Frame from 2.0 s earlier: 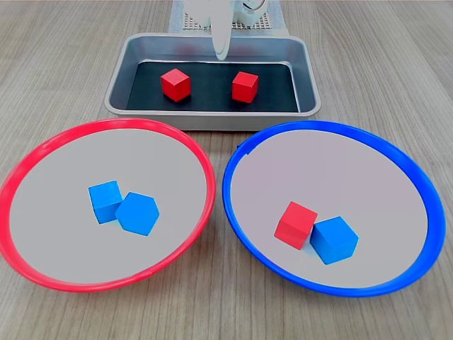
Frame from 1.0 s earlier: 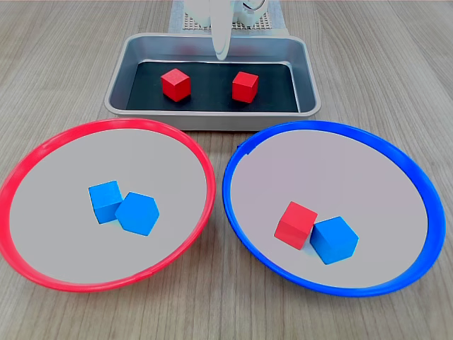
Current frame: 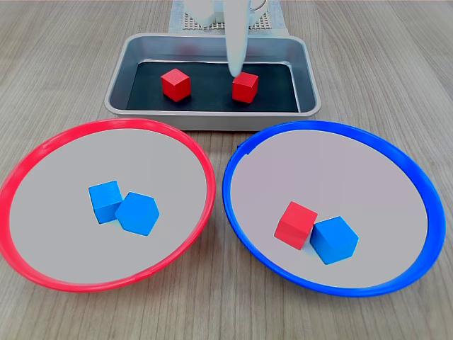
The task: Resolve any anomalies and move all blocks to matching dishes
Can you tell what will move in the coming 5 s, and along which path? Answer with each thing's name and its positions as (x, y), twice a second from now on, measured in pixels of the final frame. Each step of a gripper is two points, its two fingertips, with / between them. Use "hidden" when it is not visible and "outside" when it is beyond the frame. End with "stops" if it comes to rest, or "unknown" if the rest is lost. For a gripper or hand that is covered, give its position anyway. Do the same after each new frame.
red cube: (245, 87) (247, 79) (229, 67) (133, 149) (139, 189) stops
blue cube: (106, 202) (106, 202) (106, 202) (106, 202) (104, 203) (104, 203) (104, 204) (103, 201) (126, 176) (244, 130) (309, 186)
white robot gripper: (235, 76)/(235, 70) (241, 94)/(243, 76) (220, 85)/(223, 66) (121, 169)/(132, 145) (121, 182)/(129, 156) (108, 193)/(117, 163) (107, 212)/(114, 180) (106, 223)/(110, 192) (128, 198)/(126, 171) (257, 149)/(234, 125) (342, 192)/(304, 174)

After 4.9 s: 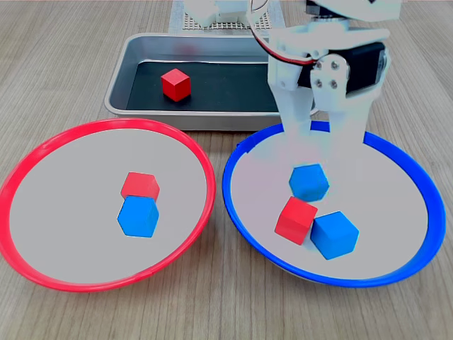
red cube: (296, 220) (296, 225) (296, 225) (296, 225) (283, 225) (222, 217) (160, 209) (111, 202) (111, 201) (110, 191) (108, 180)
blue cube: (309, 183) (310, 200) (313, 201) (324, 205) (331, 206) stops
white robot gripper: (342, 188)/(302, 173) (340, 208)/(312, 179) (295, 229)/(287, 191) (306, 249)/(297, 210) (292, 239)/(286, 210) (211, 230)/(213, 199) (129, 221)/(140, 189) (75, 216)/(85, 185) (126, 227)/(101, 209) (161, 232)/(115, 220) (156, 225)/(117, 205)

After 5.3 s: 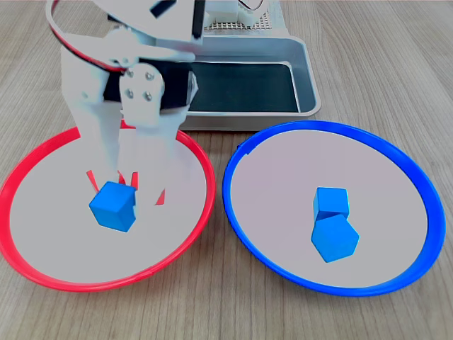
red cube: hidden (176, 85) (176, 85) (176, 85) (176, 85) (176, 85) (163, 104) (147, 128) (138, 190) (134, 219) (134, 219)
blue cube: (114, 206) (215, 130) (291, 194) (309, 226) stops
blue cube: (335, 238) (335, 238) (339, 242) (342, 245) stops
white robot gripper: (142, 217)/(110, 193) (241, 144)/(216, 122) (300, 176)/(281, 151) (246, 126)/(231, 101) (198, 86)/(184, 64) (193, 89)/(171, 70) (170, 115)/(159, 93) (143, 145)/(147, 121) (126, 187)/(134, 157) (154, 155)/(161, 135) (209, 72)/(213, 73)

